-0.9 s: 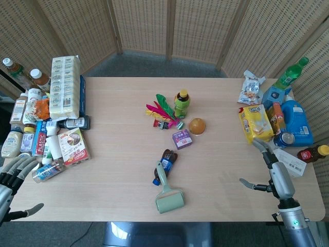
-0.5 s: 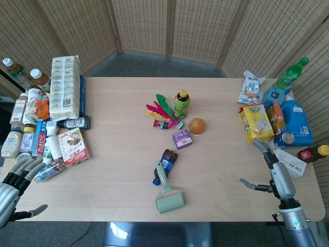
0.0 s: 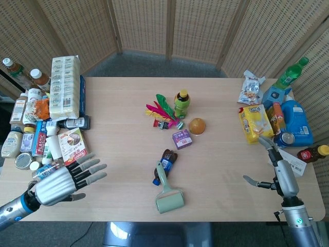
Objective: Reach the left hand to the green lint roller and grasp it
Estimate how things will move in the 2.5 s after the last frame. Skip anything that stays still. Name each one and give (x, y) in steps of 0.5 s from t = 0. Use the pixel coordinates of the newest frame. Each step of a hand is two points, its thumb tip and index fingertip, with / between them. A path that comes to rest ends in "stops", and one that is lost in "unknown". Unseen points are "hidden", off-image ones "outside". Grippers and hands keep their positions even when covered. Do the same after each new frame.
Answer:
left robot hand: (85, 195)/(106, 174) (116, 191)/(142, 187) (144, 193)/(167, 194) (161, 188)/(182, 186) (169, 188)/(184, 188) (169, 187)/(177, 189)
right robot hand: (244, 176)/(259, 139) (247, 174)/(263, 137) (252, 172)/(269, 134) (257, 170)/(275, 132) (260, 170)/(279, 132) (260, 171)/(279, 133)

